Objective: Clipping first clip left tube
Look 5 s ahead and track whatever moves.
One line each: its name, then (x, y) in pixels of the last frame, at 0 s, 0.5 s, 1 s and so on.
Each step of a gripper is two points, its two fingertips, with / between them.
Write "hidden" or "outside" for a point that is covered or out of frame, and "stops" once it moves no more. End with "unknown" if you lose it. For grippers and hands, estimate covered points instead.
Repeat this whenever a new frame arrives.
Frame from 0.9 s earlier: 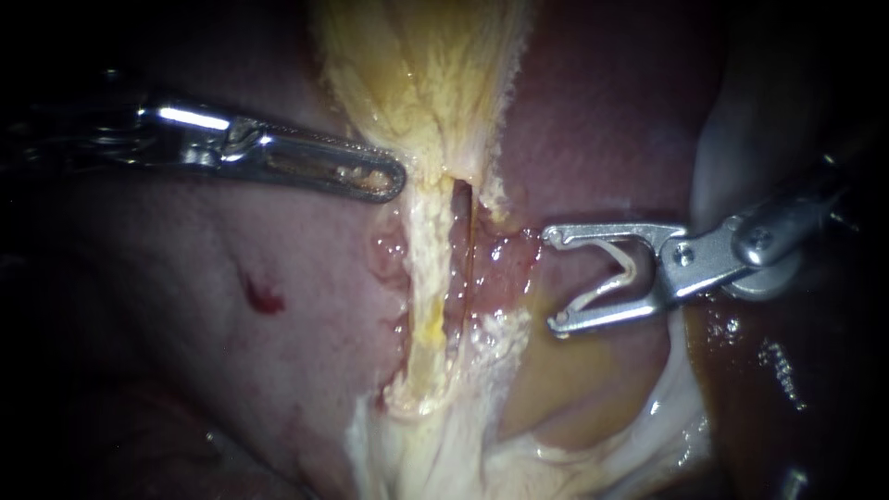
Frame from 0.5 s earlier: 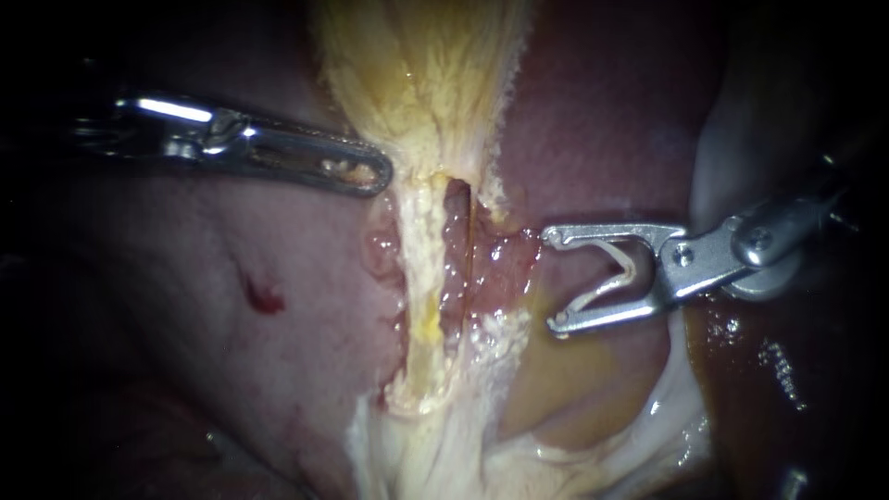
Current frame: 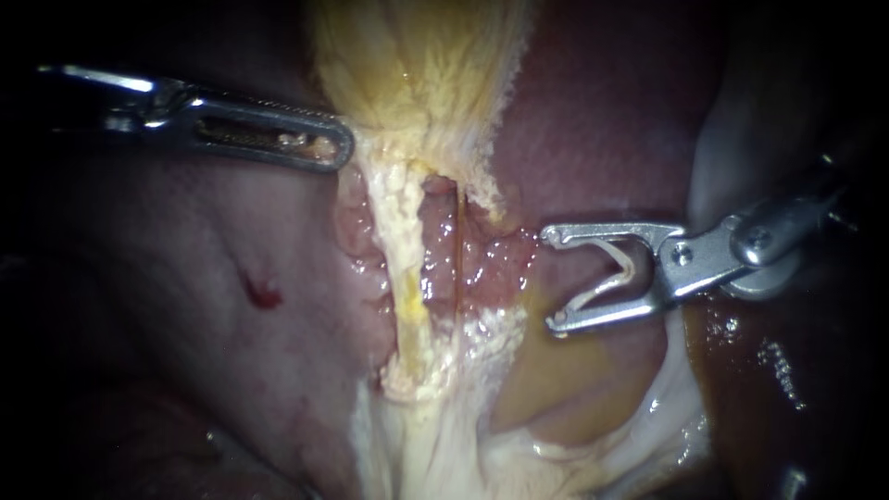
white surgical clip: (593, 274) (576, 276) (499, 319) (473, 325) (473, 320) (460, 324) (446, 331) (428, 343) (411, 355) (400, 373) (391, 397)
thick pale yellow tube: (406, 274) (407, 275) (407, 275) (407, 275) (408, 276) (408, 276) (407, 277) (403, 278) (400, 280) (396, 285) (390, 297)
right gripper: (543, 233)/(550, 326) (529, 237)/(535, 331) (453, 281)/(457, 371) (426, 292)/(430, 377) (429, 287)/(432, 366) (419, 294)/(420, 370) (405, 303)/(406, 377) (387, 314)/(388, 390) (368, 325)/(370, 402) (354, 341)/(362, 423) (339, 366)/(359, 450)

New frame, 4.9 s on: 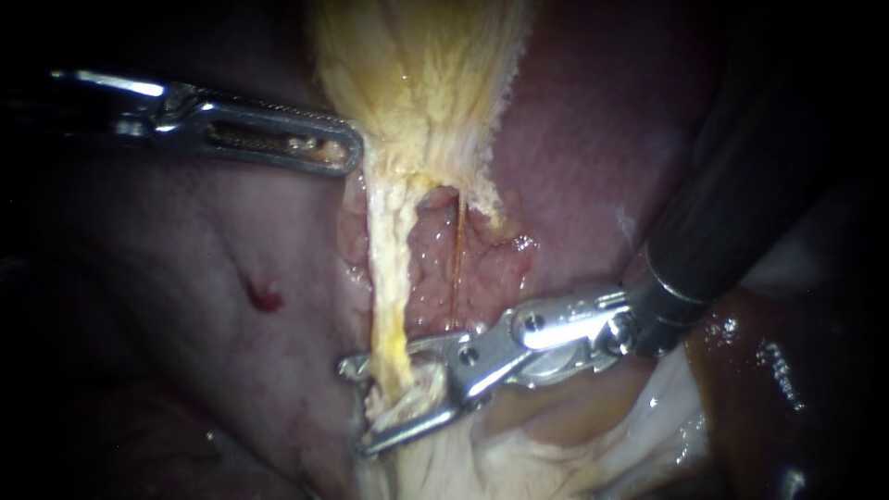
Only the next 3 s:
right gripper: (340, 367)/(360, 451) (335, 362)/(356, 444) (341, 365)/(363, 449) (348, 368)/(369, 453) (350, 370)/(369, 447) (347, 372)/(359, 424) (343, 374)/(349, 402)

